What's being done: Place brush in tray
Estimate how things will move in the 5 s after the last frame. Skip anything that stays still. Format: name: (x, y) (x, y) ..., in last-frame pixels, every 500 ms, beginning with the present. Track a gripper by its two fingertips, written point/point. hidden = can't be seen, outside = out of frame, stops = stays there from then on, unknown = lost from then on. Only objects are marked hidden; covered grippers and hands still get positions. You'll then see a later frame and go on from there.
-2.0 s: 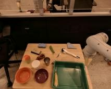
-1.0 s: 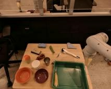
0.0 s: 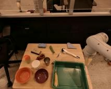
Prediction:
robot's right gripper: (86, 65)/(83, 52) (85, 63)/(82, 51) (77, 59)/(77, 48) (75, 58)/(77, 48) (73, 58)/(76, 49) (73, 58)/(75, 49) (73, 58)/(77, 50) (71, 58)/(76, 50) (70, 57)/(75, 50) (70, 59)/(74, 52) (70, 57)/(72, 54)

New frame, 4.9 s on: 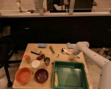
white dish brush with black trim: (70, 53) (70, 54) (71, 53) (71, 52) (70, 52) (69, 55) (68, 60) (68, 66) (67, 69) (66, 70) (66, 71)
robot's right gripper: (70, 57)/(72, 54) (71, 56)/(71, 55) (72, 55)/(72, 55) (73, 53)/(73, 53) (71, 53)/(72, 53) (71, 56)/(71, 56) (70, 61)/(70, 60) (69, 66)/(69, 65) (68, 68)/(68, 68) (67, 70)/(67, 69) (67, 71)/(67, 70)

